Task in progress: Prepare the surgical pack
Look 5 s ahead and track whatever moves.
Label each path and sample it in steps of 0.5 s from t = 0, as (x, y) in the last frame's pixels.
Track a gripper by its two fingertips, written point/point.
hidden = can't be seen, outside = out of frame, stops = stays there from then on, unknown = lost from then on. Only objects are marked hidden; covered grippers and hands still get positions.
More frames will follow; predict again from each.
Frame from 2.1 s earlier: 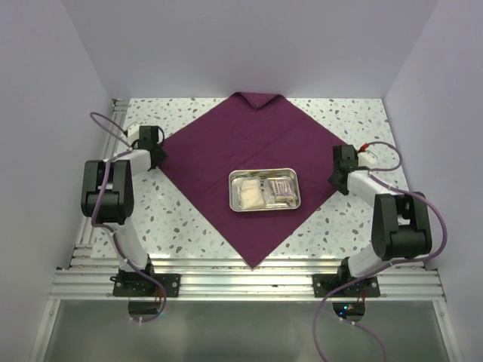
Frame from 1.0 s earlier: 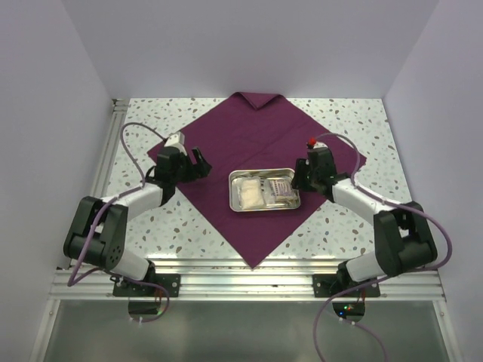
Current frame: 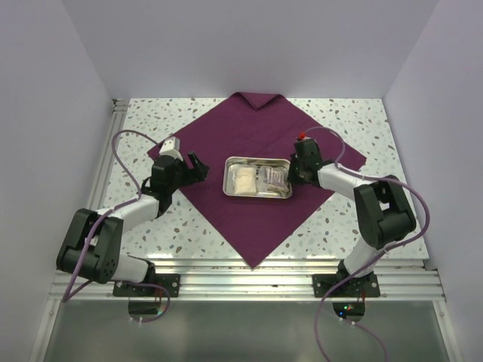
purple cloth drape: (255, 170) (255, 170) (255, 170) (255, 170) (255, 170) (255, 170) (255, 170) (255, 164) (255, 161) stops
robot's left gripper: (190, 172)/(208, 168) (190, 172)/(208, 168) (193, 173)/(211, 169) (193, 173)/(212, 170) (193, 173)/(212, 170) (193, 173)/(212, 170) (194, 173)/(212, 170) (216, 171)/(230, 173) (234, 181)/(245, 186) (247, 184)/(247, 184) (247, 184)/(247, 184)
robot's right gripper: (287, 180)/(288, 180) (278, 179)/(289, 180) (259, 206)/(273, 200) (249, 260)/(260, 248) (243, 266)/(253, 253) (250, 266)/(256, 259) (255, 256)/(255, 256) (248, 208)/(248, 208) (254, 184)/(254, 184) (249, 177)/(249, 177) (248, 172)/(260, 167)

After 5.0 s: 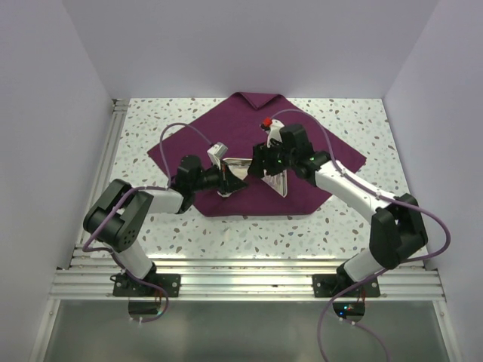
robot's left gripper: (247, 184)/(247, 184) (248, 185)/(248, 185) (248, 185)/(248, 185) (245, 182)/(248, 184) (219, 168)/(230, 169) (214, 175)/(225, 175) (214, 174)/(224, 174) (199, 167)/(212, 166) (192, 166)/(204, 164) (188, 169)/(200, 166) (186, 171)/(197, 168)
robot's right gripper: (248, 172)/(260, 167) (245, 175)/(254, 171) (246, 177)/(252, 174) (249, 177)/(249, 177) (248, 156)/(248, 156) (251, 151)/(251, 151) (249, 153)/(249, 153) (249, 153)/(249, 153) (248, 156)/(248, 156) (250, 167)/(250, 167) (243, 169)/(243, 169)

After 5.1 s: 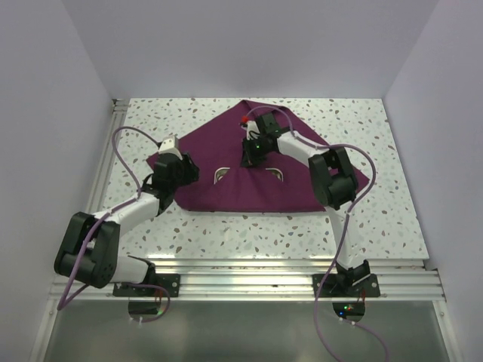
purple cloth drape: (255, 164) (255, 164) (256, 165) (256, 165) (257, 165) (257, 165) (257, 165) (261, 165) (269, 165) (277, 166) (279, 166)
robot's left gripper: (186, 172)/(198, 169) (191, 177)/(201, 175) (210, 176)/(217, 175) (178, 164)/(194, 159) (147, 173)/(157, 166) (149, 166)/(155, 161) (153, 163)/(153, 163) (173, 150)/(173, 150) (214, 146)/(214, 146) (254, 140)/(254, 140) (270, 137)/(270, 137)
robot's right gripper: (241, 169)/(241, 169) (244, 168)/(244, 168) (249, 168)/(249, 168) (251, 168)/(251, 168) (251, 167)/(251, 167) (251, 168)/(251, 168) (251, 168)/(251, 168) (251, 168)/(251, 168) (250, 168)/(250, 168) (247, 169)/(247, 169) (245, 169)/(245, 169)

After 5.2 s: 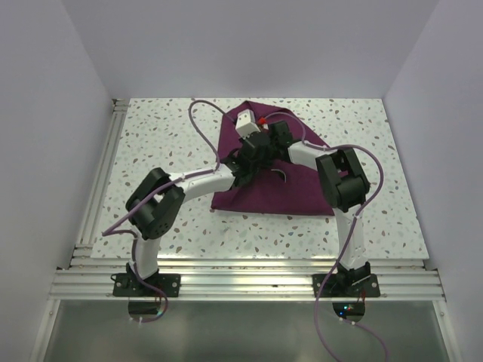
robot's left gripper: (271, 137)/(271, 137) (271, 141)/(271, 141) (270, 135)/(270, 135) (271, 136)/(271, 136) (272, 140)/(272, 140) (279, 147)/(279, 147) (288, 153)/(288, 153) (293, 158)/(299, 159) (251, 135)/(263, 135) (221, 185)/(231, 185) (223, 185)/(231, 185)
robot's right gripper: (246, 169)/(246, 169) (245, 169)/(245, 169) (246, 169)/(246, 169) (249, 169)/(249, 169) (248, 169)/(248, 169) (245, 170)/(245, 170) (247, 169)/(247, 169) (247, 168)/(247, 168) (247, 168)/(247, 168) (250, 161)/(252, 163) (279, 147)/(286, 154)

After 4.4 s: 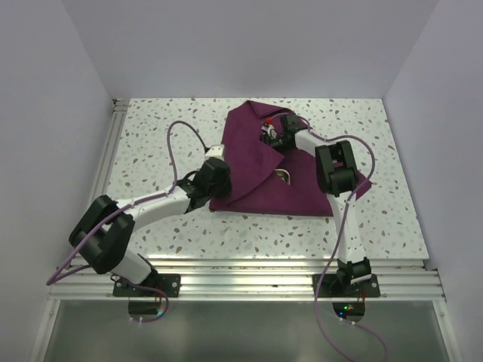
robot's left gripper: (221, 185)/(231, 185) (222, 185)/(231, 185) (224, 185)/(232, 185) (225, 185)/(233, 185) (224, 182)/(233, 182) (219, 188)/(229, 188) (220, 193)/(229, 194) (221, 195)/(227, 195) stops
robot's right gripper: (248, 163)/(250, 165) (276, 147)/(282, 152) (280, 155)/(290, 162) (285, 168)/(285, 168) (288, 158)/(288, 158) (290, 153)/(290, 153) (292, 158)/(292, 158) (334, 163)/(338, 166) (361, 179)/(369, 185) (362, 185)/(370, 192) (364, 183)/(364, 183)

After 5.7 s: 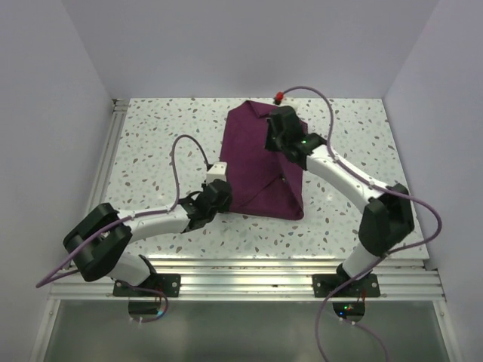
purple cloth drape: (263, 161) (257, 158) (253, 156) (252, 155) (252, 155) (252, 155) (252, 155) (253, 155) (253, 158) (253, 162) (253, 164)
robot's left gripper: (220, 197)/(228, 198) (220, 197)/(227, 198) (220, 197)/(227, 198) (214, 196)/(228, 197) (203, 172)/(222, 171) (213, 170)/(226, 169) (218, 169)/(220, 169) (219, 168)/(220, 167) (218, 174)/(218, 174) (220, 184)/(220, 184) (221, 183)/(221, 183)
robot's right gripper: (267, 140)/(267, 140) (222, 164)/(222, 164) (212, 167)/(216, 167) (208, 154)/(225, 155) (264, 160)/(279, 162) (284, 191)/(289, 191) (278, 200)/(292, 201) (270, 181)/(287, 182) (269, 191)/(282, 193) (276, 204)/(291, 205) (278, 197)/(293, 197)

